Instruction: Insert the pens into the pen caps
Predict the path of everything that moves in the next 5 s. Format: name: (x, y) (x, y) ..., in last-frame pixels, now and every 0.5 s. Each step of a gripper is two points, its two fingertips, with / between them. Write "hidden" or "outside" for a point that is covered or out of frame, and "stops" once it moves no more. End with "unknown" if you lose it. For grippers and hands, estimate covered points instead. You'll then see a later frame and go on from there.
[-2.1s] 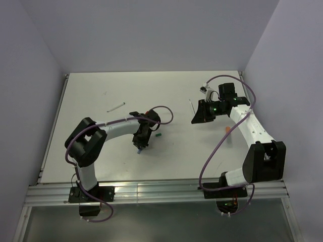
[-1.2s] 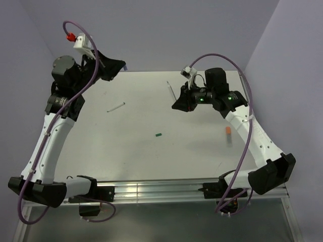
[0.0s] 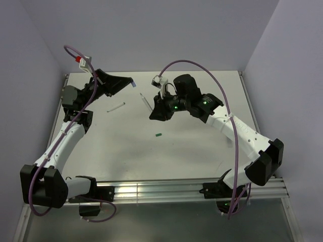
blue pen cap: (133, 84) (136, 87) (137, 89) (138, 90) (138, 89) (140, 91) (142, 93) (143, 94) (142, 95) (142, 97) (141, 99)
robot's left gripper: (131, 78)/(131, 78) (134, 81)/(134, 81) (135, 84)/(135, 84) (136, 84)/(136, 84) (136, 84)/(136, 84) (136, 84)/(137, 84) (141, 88)/(141, 88) (142, 91)/(142, 91) (137, 87)/(135, 91) stops

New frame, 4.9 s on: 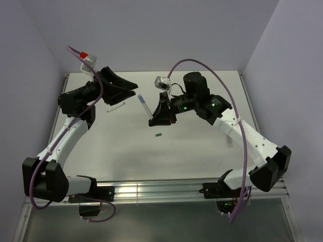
robot's left gripper: (137, 85)/(135, 91) (141, 90)/(139, 95) (142, 95)/(141, 95) (143, 94)/(143, 94) (146, 91)/(146, 91) (148, 94)/(148, 94) (148, 96)/(148, 96) (148, 95)/(148, 95) stops
robot's right gripper: (149, 124)/(149, 122) (148, 124)/(148, 123) (147, 125)/(147, 124) (146, 125)/(147, 124) (149, 121)/(149, 120) (150, 123)/(150, 122) (152, 124)/(152, 123) (153, 122)/(153, 121) (153, 120)/(153, 119) stops

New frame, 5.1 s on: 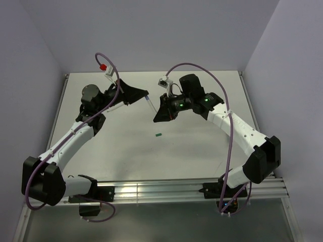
blue pen cap: (147, 97) (147, 100) (147, 102) (147, 104) (147, 104) (147, 104) (147, 103) (149, 104) (149, 105) (151, 106) (152, 106)
white pen with blue tip: (152, 106) (152, 108) (153, 110) (153, 112) (153, 112) (153, 112) (153, 112) (154, 112) (155, 112) stops
robot's left gripper: (148, 93)/(148, 93) (148, 97)/(148, 97) (147, 97)/(148, 97) (148, 100)/(148, 100) (148, 100)/(148, 100) (148, 100)/(148, 100) (149, 99)/(149, 99) (150, 101)/(150, 101) (151, 101)/(151, 101) (154, 103)/(154, 103) (153, 103)/(153, 103)
robot's right gripper: (154, 119)/(155, 118) (156, 122)/(157, 121) (155, 122)/(156, 122) (156, 124)/(157, 123) (156, 124)/(157, 123) (156, 125)/(157, 124) (156, 124)/(157, 124) (158, 125)/(159, 124) (159, 125)/(160, 124) (160, 127)/(162, 126) (160, 127)/(161, 126)

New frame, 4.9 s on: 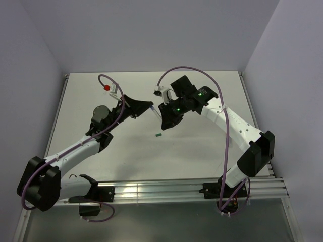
blue pen cap: (152, 107) (151, 102) (148, 90) (153, 72) (152, 78) (148, 84) (145, 88) stops
white pen with blue tip: (158, 115) (154, 111) (150, 101) (153, 84) (153, 91) (149, 97) (146, 101) stops
robot's left gripper: (153, 104)/(153, 104) (153, 98)/(153, 98) (151, 98)/(151, 99) (153, 112)/(152, 113) (135, 88)/(136, 94) (143, 89)/(141, 96) (147, 95)/(147, 96) (148, 95)/(148, 95) (147, 92)/(147, 93) stops
robot's right gripper: (162, 127)/(163, 126) (154, 125)/(155, 124) (150, 116)/(151, 115) (149, 97)/(149, 96) (149, 103)/(150, 101) (145, 113)/(145, 111) (142, 116)/(142, 115) (143, 119)/(144, 108) (145, 108)/(146, 102) (144, 104)/(145, 101) (144, 104)/(145, 104)

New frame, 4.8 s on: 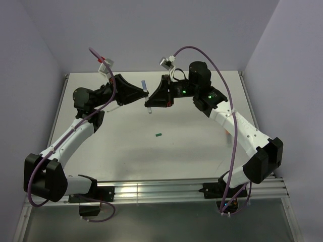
blue pen cap: (144, 85) (143, 89) (142, 94) (142, 98) (142, 98) (142, 100) (143, 102) (144, 104) stops
white pen with blue tip: (147, 98) (147, 102) (146, 106) (146, 110) (146, 110) (146, 111) (147, 114) (149, 116) stops
robot's left gripper: (147, 92)/(147, 92) (144, 88)/(143, 92) (141, 87)/(140, 92) (141, 87)/(140, 90) (144, 90)/(143, 92) (144, 93)/(144, 93) (145, 96)/(145, 97) (146, 98)/(146, 98) stops
robot's right gripper: (144, 104)/(145, 104) (145, 107)/(145, 106) (145, 113)/(145, 112) (144, 116)/(144, 116) (144, 117)/(144, 116) (144, 117)/(144, 116) (146, 119)/(146, 118) (147, 120)/(147, 120) stops

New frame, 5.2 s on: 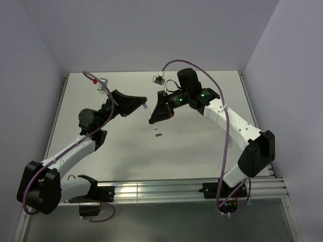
blue pen cap: (145, 105) (152, 96) (186, 102) (212, 116) hidden hidden hidden hidden hidden (222, 132) (222, 132)
white pen with blue tip: (150, 116) (155, 108) (188, 112) (214, 124) (220, 136) (223, 139) stops
robot's left gripper: (147, 100)/(147, 100) (148, 100)/(147, 102) (130, 85)/(138, 90) (125, 90)/(136, 96) (125, 93)/(136, 98) (125, 94)/(136, 99) (126, 94)/(137, 99) (126, 94)/(137, 99) (126, 94)/(137, 98) (120, 85)/(131, 92) (110, 99)/(117, 106)
robot's right gripper: (148, 120)/(148, 120) (153, 111)/(153, 110) (189, 106)/(190, 106) (215, 133)/(217, 133) (220, 143)/(221, 143) (222, 143)/(223, 143) (221, 143)/(224, 143) (221, 143)/(224, 143) (221, 134)/(224, 134) (212, 106)/(221, 106) (202, 112)/(212, 110)

